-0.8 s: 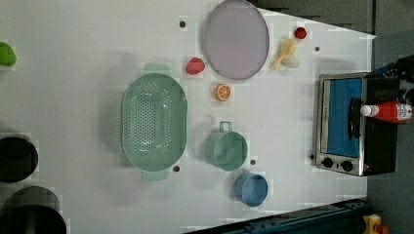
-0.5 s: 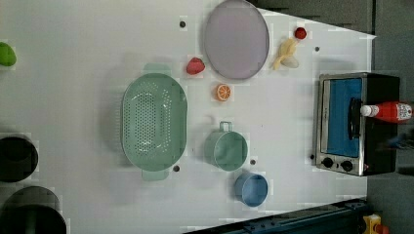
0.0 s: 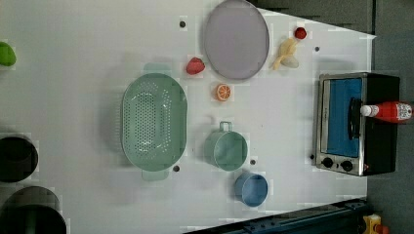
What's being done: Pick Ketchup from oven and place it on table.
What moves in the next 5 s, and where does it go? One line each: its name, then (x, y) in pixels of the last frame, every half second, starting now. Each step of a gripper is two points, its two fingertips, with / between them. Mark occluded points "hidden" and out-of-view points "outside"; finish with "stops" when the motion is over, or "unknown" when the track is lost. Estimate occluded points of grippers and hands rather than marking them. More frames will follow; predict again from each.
red ketchup bottle: (389, 112) (389, 112) (389, 112) (389, 112) (387, 110) (389, 109) (402, 109) hidden (409, 73) (318, 108) (300, 114)
black robot gripper: outside outside outside (404, 99)/(411, 128) (398, 99)/(400, 126) (397, 99)/(396, 125) outside outside outside (306, 94)/(329, 111) (298, 97)/(319, 116)

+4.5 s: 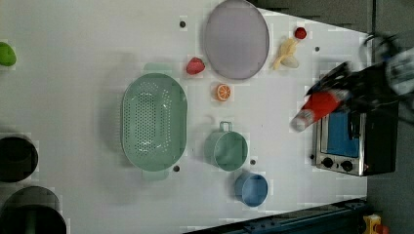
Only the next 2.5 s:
red ketchup bottle: (318, 108) (301, 114) (283, 120) (265, 126) stops
black robot gripper: (307, 94)/(330, 111) (298, 97)/(319, 116) (289, 100)/(308, 121) (280, 103)/(297, 125) outside outside

